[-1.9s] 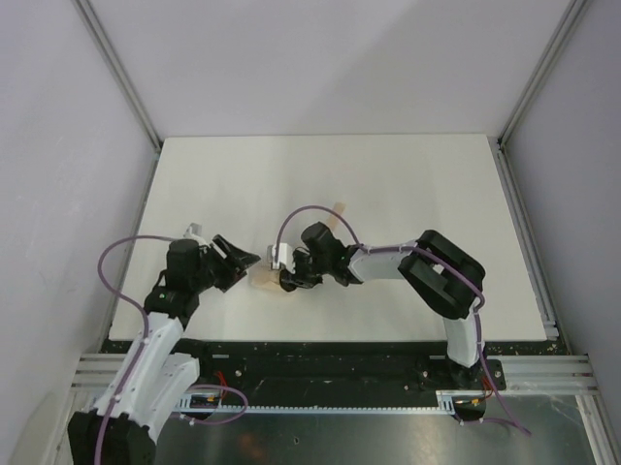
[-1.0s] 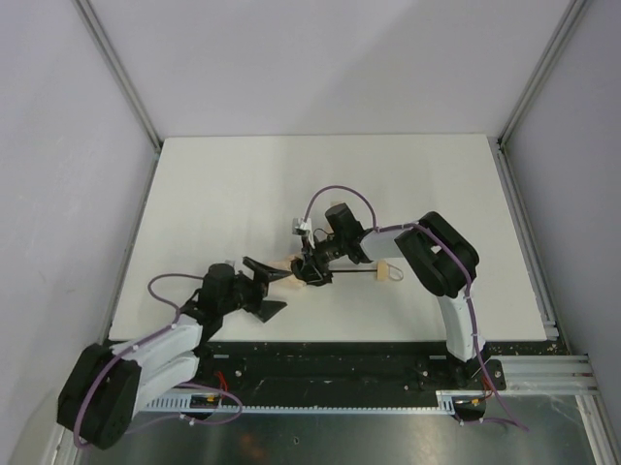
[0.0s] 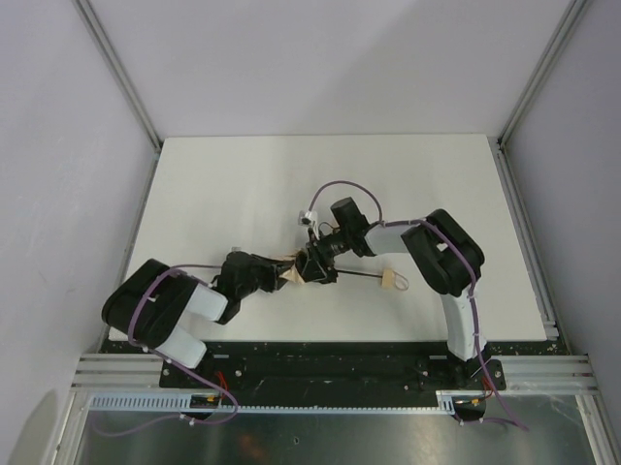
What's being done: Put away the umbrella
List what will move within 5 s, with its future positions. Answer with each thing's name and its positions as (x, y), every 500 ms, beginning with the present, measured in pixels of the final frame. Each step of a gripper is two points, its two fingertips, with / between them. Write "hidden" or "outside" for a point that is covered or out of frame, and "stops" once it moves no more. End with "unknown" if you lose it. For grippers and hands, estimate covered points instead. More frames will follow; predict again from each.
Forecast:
beige and black folding umbrella: (328, 270) (328, 270) (316, 268) (318, 269) (324, 268) (324, 276) (326, 278) (327, 282) (326, 290) stops
robot's left gripper: (294, 269)/(295, 264) (297, 268)/(298, 263) (301, 266)/(302, 260) (301, 266)/(303, 260) (282, 273)/(289, 250) (273, 284)/(283, 257) (281, 293)/(289, 264) (286, 270)/(289, 259) (284, 270)/(287, 261) (282, 272)/(285, 263) (279, 273)/(282, 264)
robot's right gripper: (299, 282)/(301, 270) (312, 260)/(327, 242) (293, 286)/(307, 257) (307, 271)/(318, 255) (297, 269)/(300, 262) (297, 279)/(298, 276) (296, 279)/(298, 278) (296, 276)/(297, 276) (292, 275)/(303, 270) (291, 286)/(306, 264) (291, 285)/(296, 276)

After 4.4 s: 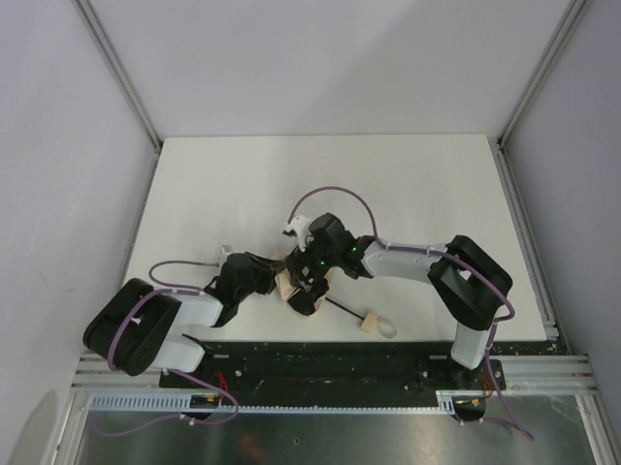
beige and black folding umbrella: (322, 294) (323, 294) (324, 294) (323, 295) (322, 298) (320, 300) (319, 299) (320, 292) (319, 283) (315, 272) (312, 267)
robot's left gripper: (282, 272)/(285, 263) (280, 273)/(283, 264) (277, 277)/(280, 267) (280, 287)/(290, 262) (282, 271)/(286, 261) (284, 278)/(288, 267) (284, 283)/(288, 271) (282, 286)/(286, 273) (272, 269)/(283, 244) (267, 252)/(282, 234) (287, 239)/(299, 229)
robot's right gripper: (292, 283)/(309, 262) (290, 288)/(298, 275) (289, 287)/(294, 277) (289, 293)/(293, 283) (283, 291)/(288, 281) (288, 294)/(294, 281) (289, 295)/(294, 278) (288, 289)/(291, 281) (290, 280)/(294, 273) (288, 263)/(290, 259) (283, 258)/(284, 256)

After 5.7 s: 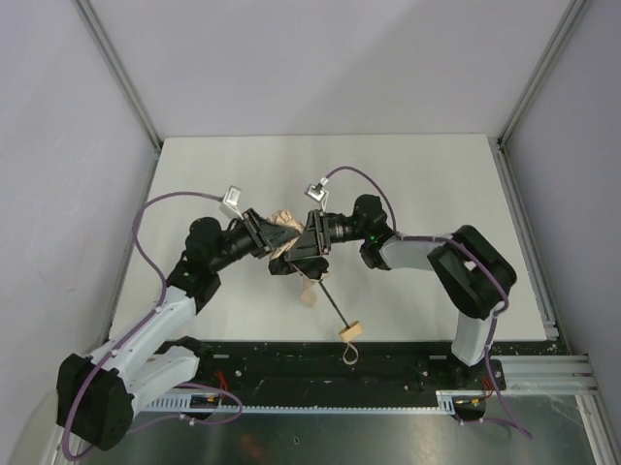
robot's left gripper: (294, 233)/(298, 231) (288, 242)/(292, 237) (284, 250)/(287, 243) (282, 246)/(289, 227) (287, 235)/(289, 229) (284, 244)/(286, 236) (280, 247)/(283, 235) (285, 237)/(288, 222) (286, 232)/(288, 225) (285, 236)/(288, 227) (287, 237)/(291, 218)
robot's right gripper: (284, 257)/(283, 256) (275, 266)/(286, 256) (275, 270)/(286, 258) (273, 265)/(278, 258) (272, 260)/(276, 255) (268, 269)/(281, 256) (268, 269)/(278, 257) (267, 263)/(269, 258) (269, 266)/(274, 258) (269, 268)/(272, 262) (277, 265)/(280, 260)

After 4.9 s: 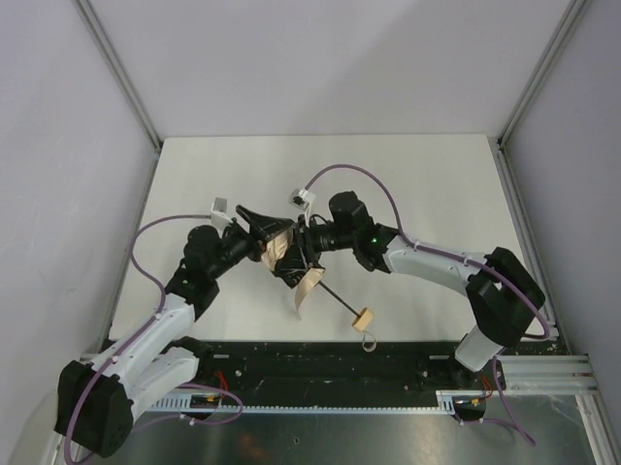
beige and black folding umbrella: (307, 270) (356, 241) (342, 245) (331, 251) (325, 256) (323, 254) (324, 250) (314, 220) (294, 188) (281, 154) (276, 146)
robot's left gripper: (287, 238)/(291, 221) (262, 242)/(268, 224) (288, 233)/(298, 223) (280, 235)/(286, 220) (295, 230)/(302, 216) (302, 226)/(307, 216) (310, 216)/(312, 212) (290, 185)/(292, 183) (266, 158)/(266, 156) (244, 120)/(240, 121) (238, 113)/(233, 114)
robot's right gripper: (275, 265)/(278, 261) (330, 226)/(337, 221) (315, 239)/(319, 234) (300, 247)/(303, 243) (293, 252)/(295, 247) (292, 251)/(294, 246) (293, 242)/(296, 237) (306, 231)/(322, 220) (378, 184)/(403, 189) (338, 199)/(341, 220) (309, 192)/(301, 216)

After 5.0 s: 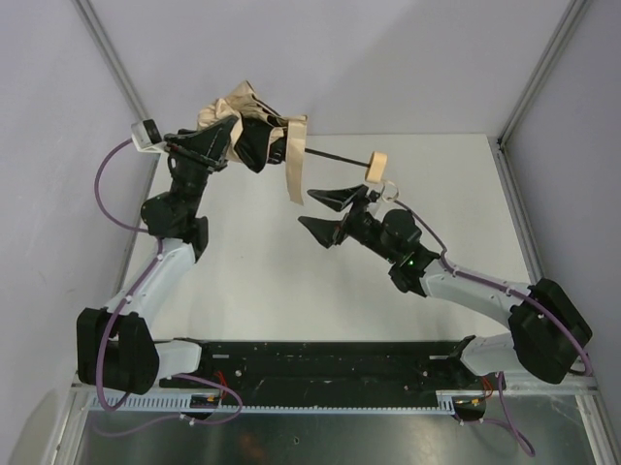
beige and black folding umbrella: (276, 145) (284, 145) (295, 143) (318, 142) (328, 199) (317, 218) (310, 228) (307, 240) (293, 255) (288, 272) (285, 282)
robot's left gripper: (238, 113)/(233, 114) (246, 114)/(240, 115) (260, 115)/(256, 115) (284, 110)/(275, 107) (297, 171)/(289, 164) (284, 198)/(279, 192) (277, 206)/(276, 199) (277, 211)/(275, 202) (274, 211)/(274, 202) (275, 224)/(278, 214) (275, 236)/(279, 226)
robot's right gripper: (309, 191)/(300, 215) (301, 184)/(292, 206) (274, 195)/(274, 195) (280, 186)/(280, 186) (308, 167)/(308, 167) (310, 185)/(310, 185) (310, 199)/(310, 199) (299, 222)/(299, 222) (282, 232)/(282, 232) (274, 256)/(274, 256) (274, 268)/(274, 268)

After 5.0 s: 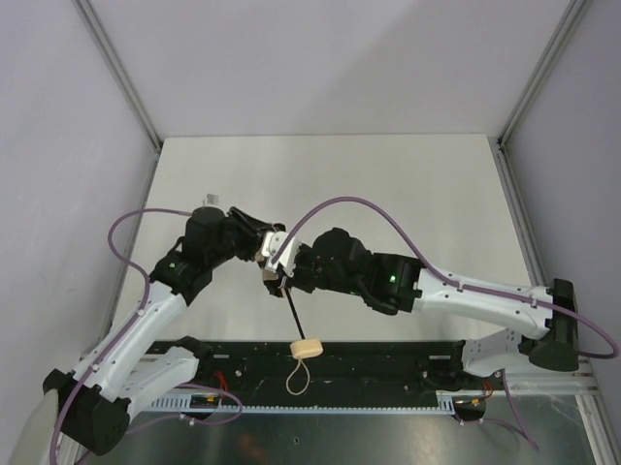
beige and black folding umbrella: (284, 283) (282, 288) (279, 291) (275, 294) (271, 297) (271, 297) (284, 270) (281, 237) (293, 237) (283, 254) (263, 228)
robot's left gripper: (274, 237)/(279, 227) (265, 246)/(272, 237) (259, 258)/(268, 253) (257, 262)/(266, 256) (257, 262)/(266, 256) (259, 262)/(267, 256) (263, 245)/(270, 237) (250, 181)/(259, 181) (297, 217)/(307, 223) (284, 235)/(293, 237) (250, 203)/(256, 197)
robot's right gripper: (274, 268)/(274, 268) (269, 270)/(269, 270) (269, 290)/(269, 289) (267, 292)/(268, 288) (266, 290)/(266, 290) (265, 293)/(265, 293) (254, 322)/(257, 318) (325, 228)/(334, 219) (351, 244)/(362, 238) (353, 254)/(364, 247) (352, 256)/(362, 250)

